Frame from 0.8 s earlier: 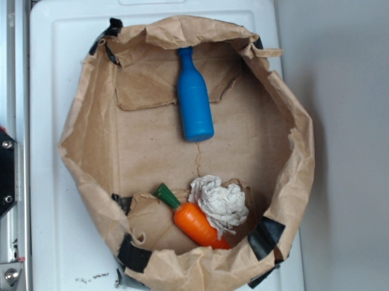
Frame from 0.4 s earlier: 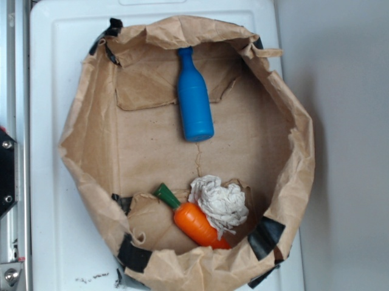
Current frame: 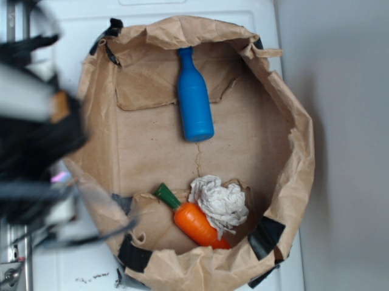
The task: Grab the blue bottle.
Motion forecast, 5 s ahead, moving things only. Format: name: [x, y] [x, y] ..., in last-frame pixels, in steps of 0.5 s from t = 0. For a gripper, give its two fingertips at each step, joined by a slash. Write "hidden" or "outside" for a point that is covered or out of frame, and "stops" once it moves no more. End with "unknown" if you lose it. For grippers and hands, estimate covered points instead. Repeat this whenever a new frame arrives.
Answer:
blue plastic bottle: [194, 98] [194, 98] [194, 98] [194, 98] [194, 98] [194, 98] [194, 98] [194, 98] [194, 98] [215, 103] [232, 116]
robot's right gripper: [31, 122]/[37, 209] [10, 105]/[42, 177] [10, 105]/[43, 176] [49, 93]/[98, 146] [91, 102]/[148, 148] [205, 95]/[260, 132] [187, 104]/[235, 141] [193, 98]/[240, 137] [177, 109]/[218, 144] [192, 121]/[226, 148] [190, 131]/[228, 162]

